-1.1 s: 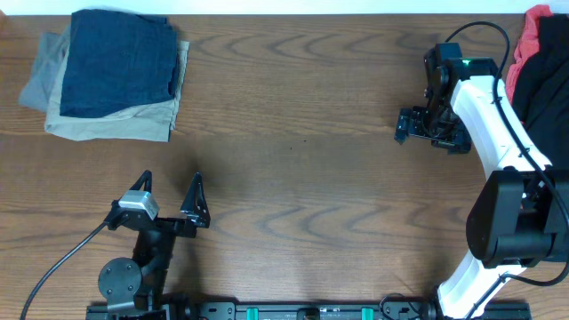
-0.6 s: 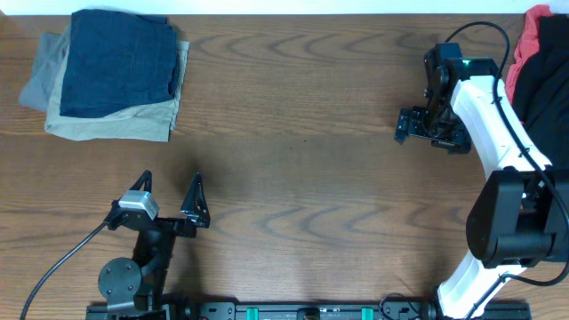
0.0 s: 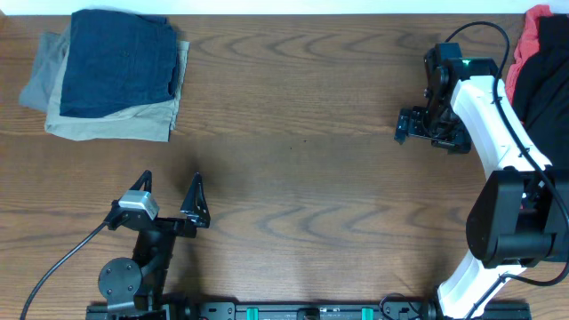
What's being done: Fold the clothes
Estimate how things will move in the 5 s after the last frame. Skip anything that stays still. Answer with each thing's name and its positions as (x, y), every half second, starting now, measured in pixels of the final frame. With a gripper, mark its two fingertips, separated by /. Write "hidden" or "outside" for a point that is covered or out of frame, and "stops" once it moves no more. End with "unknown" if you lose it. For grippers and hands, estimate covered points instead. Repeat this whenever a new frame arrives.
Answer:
robot's right gripper: (404, 142)/(447, 151) (404, 142)/(447, 151) (404, 142)/(447, 151) (404, 142)/(447, 151) (404, 142)/(447, 151) (404, 140)/(447, 150) (385, 94)/(435, 96) (409, 149)/(459, 148) (417, 173)/(464, 173) (417, 175)/(463, 174) (417, 177)/(464, 178)

